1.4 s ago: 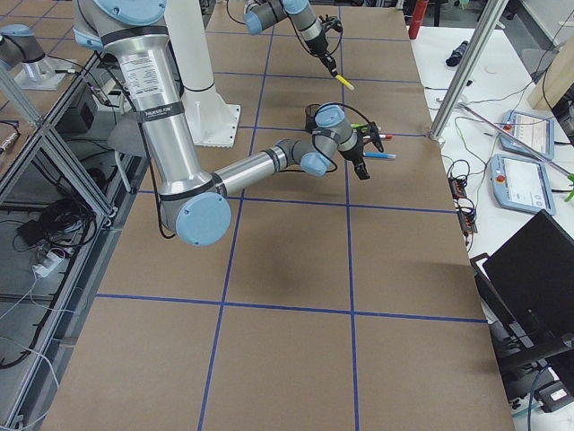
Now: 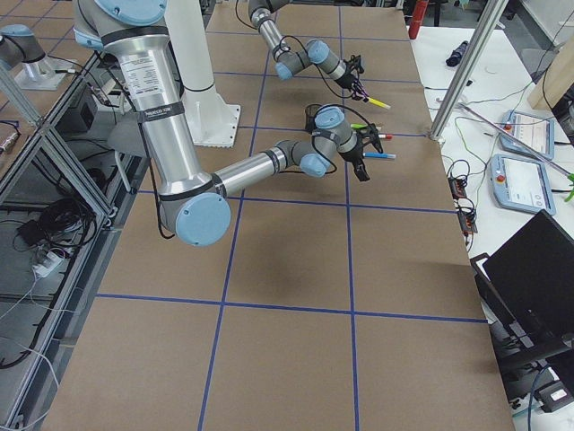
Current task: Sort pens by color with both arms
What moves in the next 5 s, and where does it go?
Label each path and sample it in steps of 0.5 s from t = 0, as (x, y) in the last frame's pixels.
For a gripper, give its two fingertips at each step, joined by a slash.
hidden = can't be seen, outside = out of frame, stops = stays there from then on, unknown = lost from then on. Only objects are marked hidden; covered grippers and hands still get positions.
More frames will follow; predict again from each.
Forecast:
yellow marker pen: (378, 102) (374, 110) (372, 116) stops
robot's left gripper: (367, 99)/(367, 101) (369, 103)/(369, 105) (368, 99)/(368, 108) (358, 83)/(357, 95) (357, 46)/(355, 57) (356, 15)/(353, 24) (348, 2)/(345, 9) (341, 1)/(338, 8) stops
robot's right gripper: (362, 160)/(367, 180) (361, 161)/(366, 180) (361, 160)/(366, 179) (360, 168)/(365, 188) (365, 197)/(372, 219) (361, 235)/(367, 263) (349, 252)/(355, 283) (342, 253)/(346, 284) (343, 252)/(347, 283) (345, 250)/(349, 280) (347, 243)/(352, 273)

